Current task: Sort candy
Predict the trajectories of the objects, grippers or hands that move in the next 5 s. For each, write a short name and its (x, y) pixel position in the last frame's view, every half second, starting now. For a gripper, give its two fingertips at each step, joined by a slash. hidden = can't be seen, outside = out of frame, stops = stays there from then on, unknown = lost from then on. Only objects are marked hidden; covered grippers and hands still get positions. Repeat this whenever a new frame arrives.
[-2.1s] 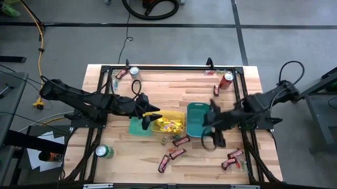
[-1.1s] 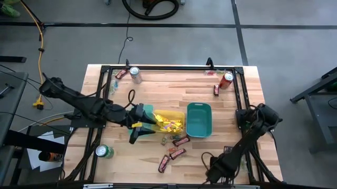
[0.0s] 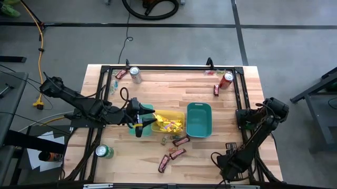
brown and pink chocolate bar: hidden hidden (216, 163) (202, 134) hidden (195, 120) stops
brown and pink chocolate bar: (216, 90) (216, 90) (216, 90) (216, 90) (216, 90) hidden hidden hidden (201, 119) (201, 125) (201, 129)
robot's left gripper: (155, 112)/(157, 119) (155, 111)/(157, 118) (155, 110)/(157, 117) (155, 111)/(157, 118) (152, 110)/(153, 117) (148, 92)/(150, 99) (147, 85)/(150, 90) (145, 83)/(148, 89) (139, 87)/(141, 94) (146, 92)/(149, 98) (139, 78)/(144, 81)
robot's right gripper: (233, 167)/(231, 159) (230, 165)/(230, 164) (218, 160)/(218, 160) (200, 124)/(200, 124) (200, 120)/(206, 115) (211, 96)/(218, 94) (214, 92)/(221, 92) (213, 96)/(214, 96) (200, 116)/(201, 115) (202, 124)/(206, 121) (198, 112)/(202, 104)

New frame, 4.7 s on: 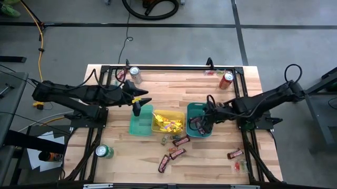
brown and pink chocolate bar: (121, 74) (121, 74) (121, 74) (121, 74) (121, 74) (121, 74) (122, 74) (121, 74) hidden hidden (191, 114)
silver soda can: (136, 75) (136, 75) (136, 75) (136, 76) (138, 79) (139, 81) (140, 84) stops
robot's left gripper: (148, 92)/(151, 98) (122, 71)/(128, 74) (118, 61)/(124, 63) (121, 66)/(127, 65) (130, 74)/(136, 72) (123, 71)/(128, 70) (120, 75)/(125, 74) (119, 76)/(124, 75) (125, 75)/(126, 75) (140, 70)/(140, 70) (180, 102)/(180, 102)
robot's right gripper: (200, 123)/(205, 117) (197, 109)/(202, 101) (197, 100)/(203, 94) (199, 93)/(204, 87) (202, 88)/(206, 81) (202, 87)/(207, 80) (201, 87)/(206, 81) (201, 87)/(206, 81) (200, 86)/(205, 80) (201, 82)/(205, 76) (206, 79)/(210, 74)

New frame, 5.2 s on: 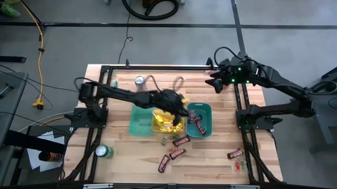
brown and pink chocolate bar: (191, 114) (196, 128) (197, 130) (197, 130) (197, 130) (197, 130) (197, 130) hidden (197, 130) stops
brown and pink chocolate bar: (177, 154) (177, 154) (177, 154) (177, 154) (177, 154) hidden hidden hidden (200, 118) (199, 126) (199, 127)
robot's left gripper: (191, 116)/(191, 116) (198, 120)/(199, 125) (183, 110)/(186, 118) (155, 108)/(158, 114) (148, 107)/(151, 114) (148, 107)/(151, 115) (148, 107)/(151, 114) (148, 105)/(151, 112) stops
robot's right gripper: (205, 81)/(210, 76) (204, 88)/(208, 81) (207, 99)/(211, 92) (194, 137)/(194, 129) (181, 157)/(179, 147) (179, 159)/(177, 150) (184, 153)/(183, 152) (202, 129)/(202, 128) (202, 124)/(204, 122) (204, 137)/(207, 130) (229, 158)/(231, 151)

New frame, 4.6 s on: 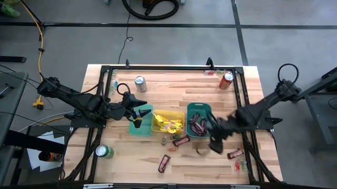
brown and pink chocolate bar: (235, 154) hidden hidden hidden hidden hidden (197, 117) stops
robot's right gripper: (209, 146)/(211, 138) (230, 160)/(232, 152) (230, 158)/(232, 151) (227, 156)/(228, 155) (195, 126)/(195, 125) (195, 116)/(198, 112) (182, 152)/(182, 143) (185, 148)/(183, 140) (183, 146)/(182, 141) (188, 141)/(188, 141) (202, 119)/(203, 119)

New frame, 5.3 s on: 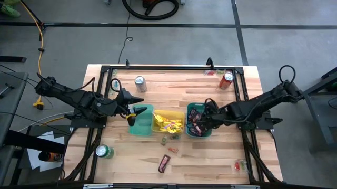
brown and pink chocolate bar: (164, 164) (164, 164) (164, 164) hidden hidden (193, 116) stops
robot's left gripper: (144, 100)/(147, 107) (148, 133)/(148, 141) (161, 157)/(165, 164) (161, 161)/(167, 165) (173, 154)/(173, 154) (195, 114)/(195, 114) (190, 107)/(192, 110) (176, 112)/(178, 120) (165, 102)/(168, 108) (165, 101)/(169, 107) (161, 95)/(164, 102)
robot's right gripper: (200, 119)/(205, 117) (191, 124)/(195, 119) (204, 121)/(209, 115) (207, 123)/(211, 115) (209, 127)/(212, 119) (205, 122)/(210, 114) (197, 113)/(202, 107) (212, 141)/(216, 134) (234, 163)/(240, 158) (236, 164)/(242, 159) (237, 162)/(237, 161)

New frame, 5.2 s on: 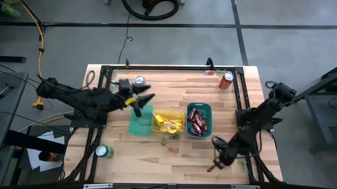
red candy in clear wrapper: hidden (157, 120) (149, 119) (142, 119) stops
robot's left gripper: (151, 87)/(155, 94) (141, 81)/(143, 90) (137, 81)/(138, 90) (136, 81)/(139, 89) (132, 68)/(138, 70) (116, 74)/(124, 74) (118, 85)/(124, 82) (116, 84)/(121, 81) (116, 86)/(121, 83) (126, 79)/(126, 79) (146, 88)/(146, 88)
robot's right gripper: (221, 161)/(221, 161) (155, 117)/(155, 117) (137, 116)/(140, 112) (159, 111)/(161, 104) (175, 91)/(178, 86) (181, 78)/(183, 73) (186, 71)/(188, 67) (183, 74)/(185, 71) (183, 74)/(185, 71) (183, 74)/(185, 70) (177, 73)/(177, 70)

